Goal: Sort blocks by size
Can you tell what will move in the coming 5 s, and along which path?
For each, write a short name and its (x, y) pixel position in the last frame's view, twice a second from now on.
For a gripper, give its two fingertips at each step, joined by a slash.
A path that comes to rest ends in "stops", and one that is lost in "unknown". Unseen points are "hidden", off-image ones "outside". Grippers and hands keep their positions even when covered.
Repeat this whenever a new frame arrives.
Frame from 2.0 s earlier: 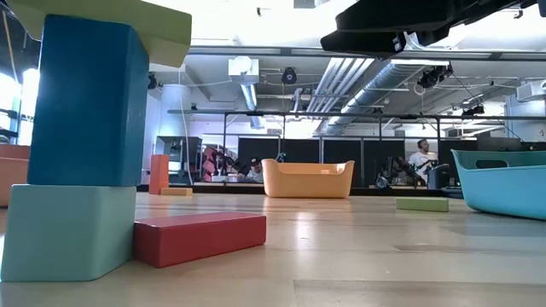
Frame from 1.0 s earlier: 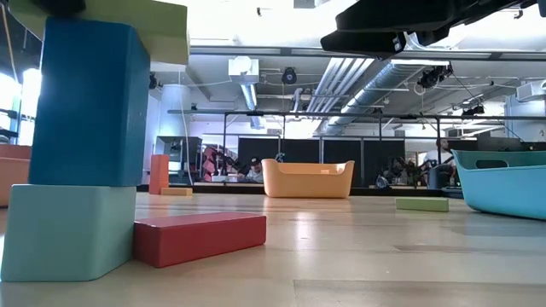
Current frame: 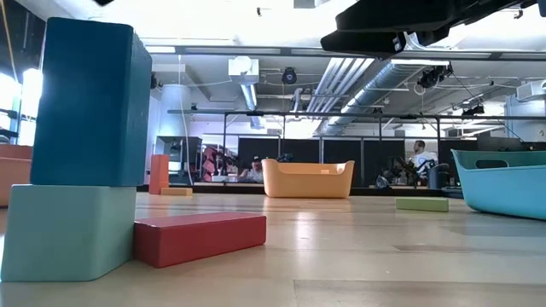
robot's left gripper: outside (38, 78)/(39, 80) outside outside/(10, 150) (151, 47)/(159, 31) (243, 43)/(252, 33) (276, 64)/(289, 60) (281, 63)/(296, 57) stops
robot's right gripper: (336, 27)/(323, 46) (336, 28)/(323, 46) (335, 31)/(323, 48) (337, 35)/(324, 53) (367, 7)/(346, 37) outside outside outside outside outside outside/(487, 14)

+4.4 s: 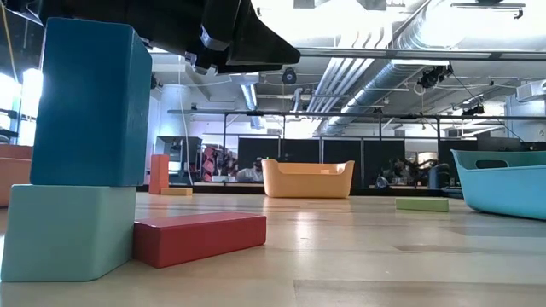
flat green block: hidden hidden hidden hidden hidden hidden hidden hidden (406, 78) (332, 134) (316, 168)
robot's left gripper: (282, 65)/(297, 59) (283, 65)/(297, 59) (279, 80)/(293, 76) (278, 81)/(293, 77) (278, 82)/(293, 79) (278, 84)/(292, 81) (280, 84)/(293, 80) (280, 84)/(294, 80) (263, 32)/(278, 25) (219, 4)/outside (208, 13)/(222, 4)
robot's right gripper: outside outside outside/(544, 65) outside outside outside outside outside (436, 64)/(435, 65) (310, 133)/(316, 134) (304, 168)/(313, 166)

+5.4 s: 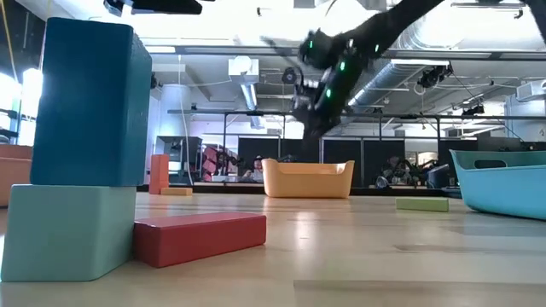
robot's left gripper: (202, 7)/outside (178, 9)/outside (240, 43)/(254, 24) (262, 35)/(274, 13) (258, 39)/(268, 19) (261, 45)/(272, 28) stops
robot's right gripper: (303, 140)/(312, 137) (323, 63)/(325, 63) outside outside outside outside outside outside outside outside outside

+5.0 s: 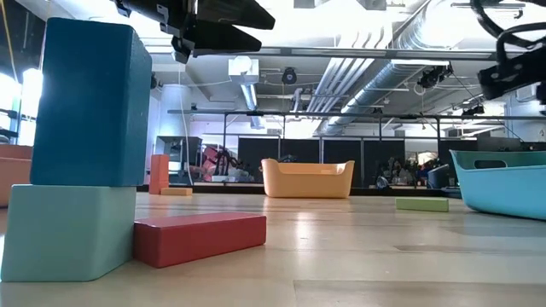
flat green block: (422, 205) (422, 205) (422, 205) (422, 205) (422, 205) (427, 205) (433, 205) (454, 205) (444, 204) stops
light blue plastic basket: (505, 183) (505, 183) (505, 183) (505, 183) (505, 183) (505, 183) (506, 183) (519, 183) stops
robot's left gripper: (261, 45)/(273, 26) (261, 45)/(273, 24) (270, 12)/outside (274, 26)/(288, 8) (269, 56)/(283, 46) (268, 50)/(281, 37) (266, 53)/(279, 41) (265, 54)/(278, 42) (264, 56)/(277, 43) stops
robot's right gripper: outside (505, 103)/(502, 110) (433, 8)/(434, 22) (363, 93)/(368, 100) (355, 156)/(358, 159) (373, 183)/(372, 183) (397, 211)/(398, 208) (417, 191)/(412, 189) (426, 197)/(420, 195) (419, 192)/(412, 192) (421, 198)/(412, 194)

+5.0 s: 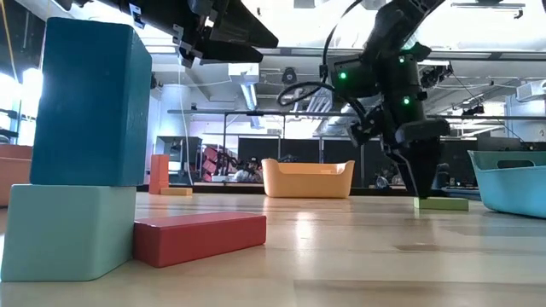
flat green block: (441, 204) (406, 189) (372, 142) (345, 3) hidden hidden (305, 26) (200, 4) (66, 91) (7, 141) hidden
robot's left gripper: (263, 58)/(276, 46) (261, 65)/(273, 53) (244, 62)/(256, 52) (282, 20)/(290, 1) (332, 28)/(353, 6) (332, 32)/(352, 8) (333, 34)/(341, 27) (213, 12)/(218, 5) (25, 120)/(33, 122) outside outside
robot's right gripper: (421, 198)/(412, 194) (428, 213)/(422, 210) (351, 150)/(349, 149) outside outside outside outside/(319, 14) outside outside outside/(347, 4) outside/(347, 7)

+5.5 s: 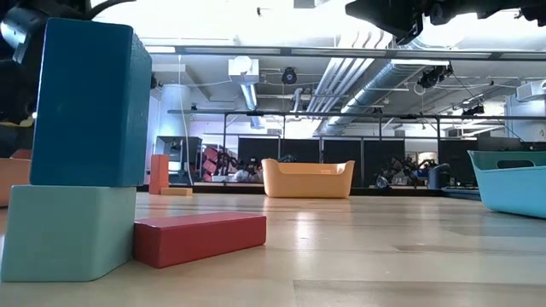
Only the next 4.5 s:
orange-red rectangular block: (160, 168) (160, 168) (160, 168) (160, 168) (160, 168) (160, 168) (160, 168) (165, 169) (175, 173) (197, 187)
robot's left gripper: outside outside (110, 98)/(127, 99) (181, 84)/(198, 86) (195, 120)/(213, 123) (174, 122)/(194, 127) (162, 126)/(183, 122) (151, 159)/(173, 157) (162, 166)/(181, 164) (176, 165)/(192, 163)
robot's right gripper: outside/(347, 9) outside/(347, 10) outside/(344, 14) (360, 3)/(346, 29) (362, 14)/(348, 38) (369, 25)/(354, 51) (381, 18)/(372, 42) (349, 24)/(352, 45) (347, 23)/(350, 44) (344, 26)/(347, 46)

